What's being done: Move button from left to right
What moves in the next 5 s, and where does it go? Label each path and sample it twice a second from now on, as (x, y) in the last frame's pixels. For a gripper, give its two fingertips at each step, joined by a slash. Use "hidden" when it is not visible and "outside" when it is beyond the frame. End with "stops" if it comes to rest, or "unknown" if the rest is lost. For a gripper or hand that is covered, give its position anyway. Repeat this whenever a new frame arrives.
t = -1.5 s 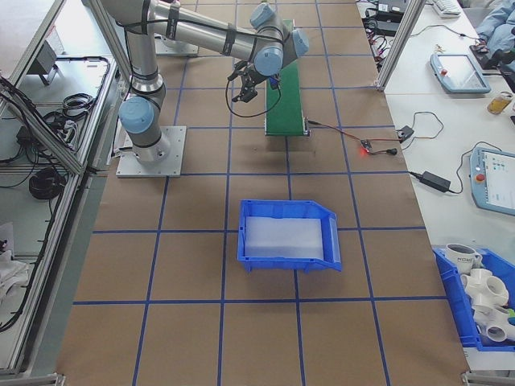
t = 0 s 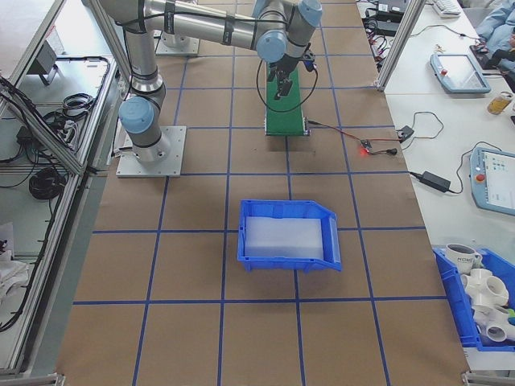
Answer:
robot gripper: (277, 98)/(270, 81) (286, 91)/(280, 74) (295, 83)/(291, 67) (299, 77)/(295, 62) (297, 72)/(294, 58) (296, 69)/(293, 55) (296, 69)/(292, 55) (294, 68)/(291, 54) (292, 66)/(289, 52) (290, 64)/(287, 50) (287, 65)/(284, 51)

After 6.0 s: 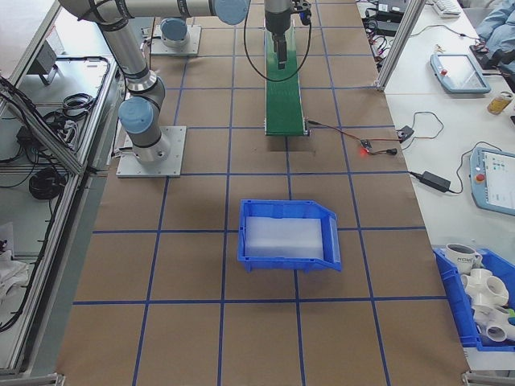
robot gripper: (282, 68)/(279, 54) (282, 69)/(280, 55) (286, 76)/(283, 61) (290, 87)/(287, 71) (292, 97)/(290, 81) (293, 104)/(292, 88) (293, 104)/(291, 88) (292, 103)/(290, 87) (290, 100)/(289, 85) (289, 97)/(287, 83) (288, 101)/(287, 89)

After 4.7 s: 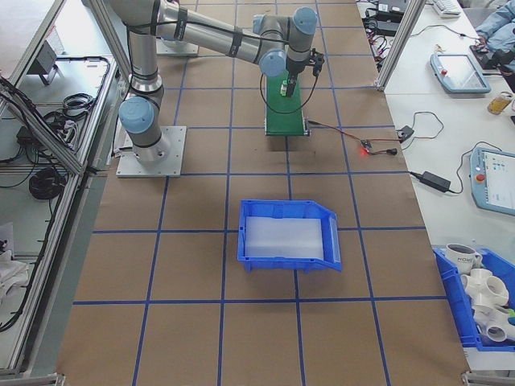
green-capped push button: (285, 88) (286, 97) (286, 106) (293, 123) (300, 141) (307, 161) (301, 190) (294, 219) (290, 236) stops
robot gripper: (288, 96)/(286, 82) (288, 103)/(287, 92) (289, 110)/(288, 101) (296, 127)/(294, 118) (304, 145)/(301, 138) (312, 165)/(307, 158) (305, 193)/(299, 187) (299, 221)/(291, 216) (298, 237)/(284, 232) (305, 233)/(279, 226) (299, 191)/(274, 175)

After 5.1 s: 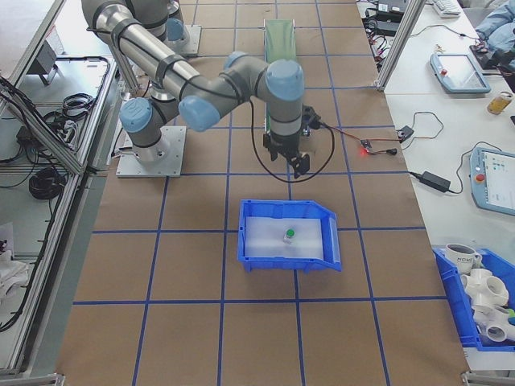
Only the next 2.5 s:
robot gripper: (297, 177)/(273, 159) (289, 124)/(271, 109) (282, 72)/(270, 58) (280, 52)/(272, 39) (282, 58)/(276, 45) (284, 65)/(281, 51)

